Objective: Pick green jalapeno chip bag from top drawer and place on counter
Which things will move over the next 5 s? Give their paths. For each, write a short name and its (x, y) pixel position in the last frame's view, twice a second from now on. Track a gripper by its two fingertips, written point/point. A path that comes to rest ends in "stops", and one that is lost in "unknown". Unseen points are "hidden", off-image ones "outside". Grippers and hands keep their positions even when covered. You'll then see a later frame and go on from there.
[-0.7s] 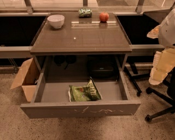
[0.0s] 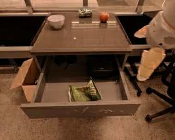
green jalapeno chip bag: (84, 93) (84, 93) (84, 93) (84, 93) (84, 93) (84, 93) (84, 93) (84, 92) (83, 89) (85, 83) (91, 69)
robot gripper: (135, 35)/(141, 79) (111, 41)/(118, 79) (99, 46)/(106, 80) (91, 50)/(99, 82) (82, 57)/(91, 86) (79, 66)/(88, 92) (78, 75)/(85, 93) (79, 82)/(82, 90) (80, 81)/(82, 86) (83, 75)/(85, 79) (90, 61)/(91, 65)

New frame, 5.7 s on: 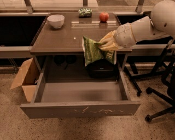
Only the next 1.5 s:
green jalapeno chip bag: (98, 52) (101, 37) (100, 28) (99, 25)
robot gripper: (100, 43)/(100, 48) (103, 28)/(103, 33) (103, 20)/(103, 25) (102, 17)/(101, 22)

